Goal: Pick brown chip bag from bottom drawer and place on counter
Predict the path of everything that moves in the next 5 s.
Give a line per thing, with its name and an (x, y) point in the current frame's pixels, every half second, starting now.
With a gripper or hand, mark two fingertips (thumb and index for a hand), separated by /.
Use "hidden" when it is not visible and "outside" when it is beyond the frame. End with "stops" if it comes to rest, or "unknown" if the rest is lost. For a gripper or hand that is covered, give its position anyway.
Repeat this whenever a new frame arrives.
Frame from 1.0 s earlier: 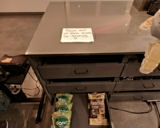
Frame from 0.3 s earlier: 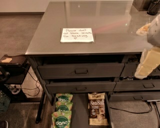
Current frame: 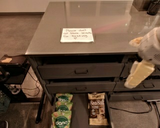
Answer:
robot gripper: (130, 43)/(127, 86) (115, 59)/(111, 99) (100, 72)/(96, 108) (100, 74)/(96, 109) (99, 79)/(98, 112) (98, 85)/(99, 114) (100, 89)/(100, 116) (101, 94)/(101, 118) (101, 96)/(103, 120) (101, 100)/(101, 123) (101, 101)/(100, 122)
human hand: outside (4, 126)/(3, 117) outside outside outside (4, 121)/(10, 127) outside outside outside outside outside

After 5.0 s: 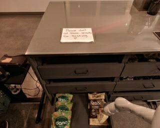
brown Sea Salt chip bag: (98, 110) (98, 110) (98, 110) (98, 110) (98, 110) (98, 110) (98, 110) (98, 111) (98, 113) (97, 114) (95, 112)
robot gripper: (101, 101)/(100, 122) (100, 101)/(100, 122) (96, 99)/(98, 120) (95, 96)/(98, 119) (94, 95)/(98, 117) (94, 95)/(98, 115) (95, 96)/(98, 114) (95, 101)/(97, 112) (95, 104)/(96, 112) (95, 104)/(96, 113) (94, 102)/(95, 111)

